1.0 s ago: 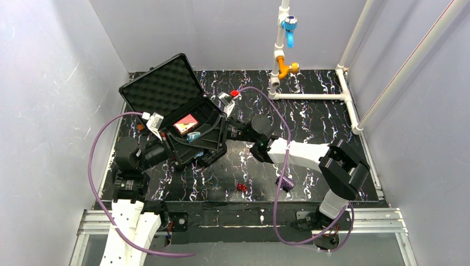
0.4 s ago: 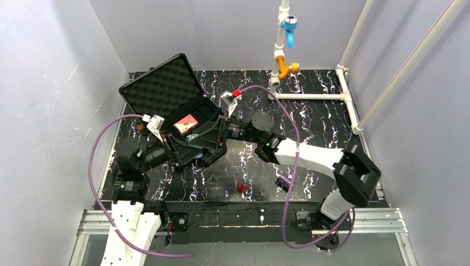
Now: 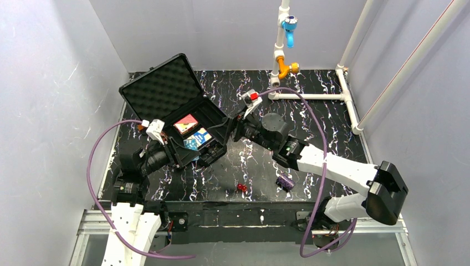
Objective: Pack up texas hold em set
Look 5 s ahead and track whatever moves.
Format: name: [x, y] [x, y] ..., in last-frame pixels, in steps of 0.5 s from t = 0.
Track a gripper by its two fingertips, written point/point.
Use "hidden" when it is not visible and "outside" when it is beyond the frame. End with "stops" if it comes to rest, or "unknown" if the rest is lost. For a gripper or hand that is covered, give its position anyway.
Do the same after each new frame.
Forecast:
light blue poker chip stack: [192, 150] [184, 146] [181, 142] [177, 138] [176, 134] stops
robot's left gripper: [193, 151]/[198, 152] [185, 149]/[191, 149] [180, 145]/[186, 144] [175, 139]/[181, 137] [175, 133]/[182, 131] [172, 134]/[178, 132] [171, 139]/[177, 136] [170, 139]/[176, 135] [168, 137]/[178, 131] [170, 134]/[176, 132] [180, 141]/[181, 141]
robot's right gripper: [208, 128]/[222, 119] [224, 122]/[244, 116] [228, 121]/[248, 116] [232, 122]/[253, 117] [239, 122]/[261, 119] [240, 123]/[262, 119] [241, 123]/[263, 120] [240, 124]/[262, 120] stops

